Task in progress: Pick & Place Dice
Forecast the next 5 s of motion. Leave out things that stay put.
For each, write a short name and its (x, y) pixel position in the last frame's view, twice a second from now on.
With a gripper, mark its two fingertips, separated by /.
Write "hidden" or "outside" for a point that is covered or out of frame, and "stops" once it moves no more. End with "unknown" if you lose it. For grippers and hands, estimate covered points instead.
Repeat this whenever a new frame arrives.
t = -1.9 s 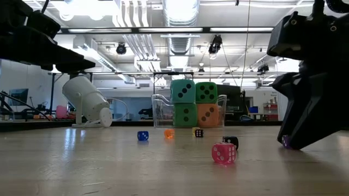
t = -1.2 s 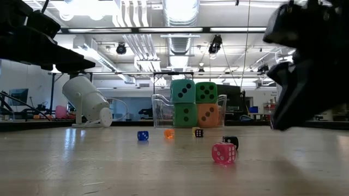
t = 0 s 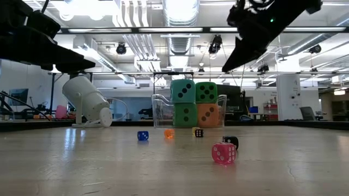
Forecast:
robot's right gripper: (224, 71)/(224, 71) (219, 78)/(220, 78) (218, 79)/(219, 79) (215, 90)/(216, 90) (206, 90)/(208, 91) (206, 94)/(210, 95) (205, 93)/(210, 94) (211, 82)/(213, 85) (213, 70)/(207, 73) (197, 110)/(193, 109) (196, 125)/(192, 124)

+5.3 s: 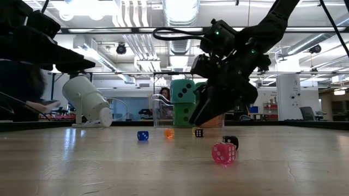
robot's right gripper: (195, 124)/(191, 123) (195, 134)/(190, 132) (194, 133)/(192, 133) (192, 122)/(191, 122) (196, 79)/(195, 79) (206, 89)/(206, 89) (207, 91)/(208, 90) (207, 91)/(209, 90) (211, 94)/(214, 95) (206, 81)/(203, 81) (209, 96)/(206, 95)

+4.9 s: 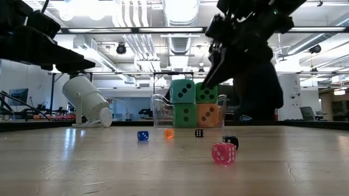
robot's left gripper: (95, 65)/(83, 59) (95, 65)/(83, 59) (95, 65)/(83, 59) (95, 65)/(83, 59) (95, 65)/(83, 59) (95, 65)/(83, 59) (95, 65)/(83, 60) (95, 67)/(84, 57) (94, 65)/(83, 56) (90, 62)/(86, 58) (88, 61)/(87, 61)
robot's right gripper: (207, 87)/(203, 87) (201, 112)/(202, 113) (196, 129)/(199, 128) (197, 135)/(199, 134) (198, 131)/(199, 130) (201, 86)/(202, 86) (208, 74)/(209, 74) (207, 73)/(208, 73) (203, 68)/(204, 69) (205, 71)/(206, 71) (210, 92)/(211, 92)

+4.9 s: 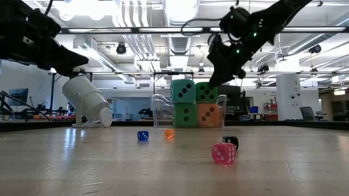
robot's left gripper: (88, 61)/(87, 61) (89, 61)/(88, 61) (89, 61)/(88, 61) (89, 61)/(88, 61) (89, 61)/(88, 61) (89, 61)/(88, 61) (90, 52)/(90, 52) (97, 36)/(97, 35) (115, 46)/(115, 45) (126, 60)/(125, 60) (141, 78)/(135, 79)
robot's right gripper: (209, 87)/(210, 87) (209, 94)/(212, 94) (210, 92)/(215, 92) (215, 93)/(219, 93) (218, 95)/(223, 95) (216, 92)/(220, 92) (213, 71)/(216, 73) (222, 60)/(224, 61) (228, 67)/(227, 69) (231, 67)/(229, 68) (232, 67)/(230, 68)

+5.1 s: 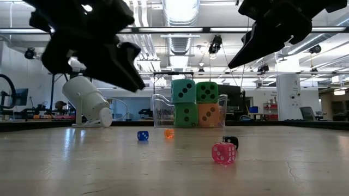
small blue die: (143, 136) (143, 136) (143, 136) (143, 135) (144, 134) (145, 133) (154, 113) hidden hidden hidden (168, 125)
robot's left gripper: (144, 87)/(138, 89) (149, 115)/(141, 119) (148, 119)/(139, 123) (150, 122)/(141, 125) (151, 132)/(141, 136) (148, 136)/(143, 138) (165, 100)/(163, 101) (176, 73)/(176, 73) (170, 90)/(170, 90) (169, 88)/(171, 91) (170, 76)/(173, 78)
robot's right gripper: (232, 67)/(230, 68) (229, 63)/(226, 64) (228, 62)/(226, 63) (229, 63)/(226, 64) (228, 63)/(226, 64) (227, 63)/(226, 63) (227, 62)/(225, 63) (226, 61)/(224, 61) stops

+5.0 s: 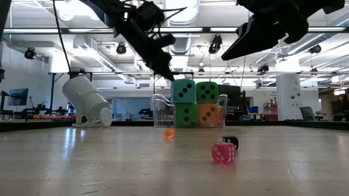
small black die: (230, 143) (230, 143) (230, 143) (230, 143) (230, 143) (230, 143) (230, 143) (230, 143) (225, 140) (214, 122) hidden
robot's left gripper: (170, 77)/(174, 80) (161, 49)/(160, 49) (145, 28)/(137, 27) (132, 15)/(120, 11) outside outside outside stops
robot's right gripper: (225, 59)/(223, 59) (236, 71)/(231, 71) (244, 52)/(242, 53) (258, 53)/(258, 53) (259, 46)/(259, 46) (241, 76)/(235, 78) (230, 123)/(221, 120) (233, 137)/(224, 132) (233, 147)/(225, 142) (212, 116)/(211, 114) (204, 77)/(204, 76)

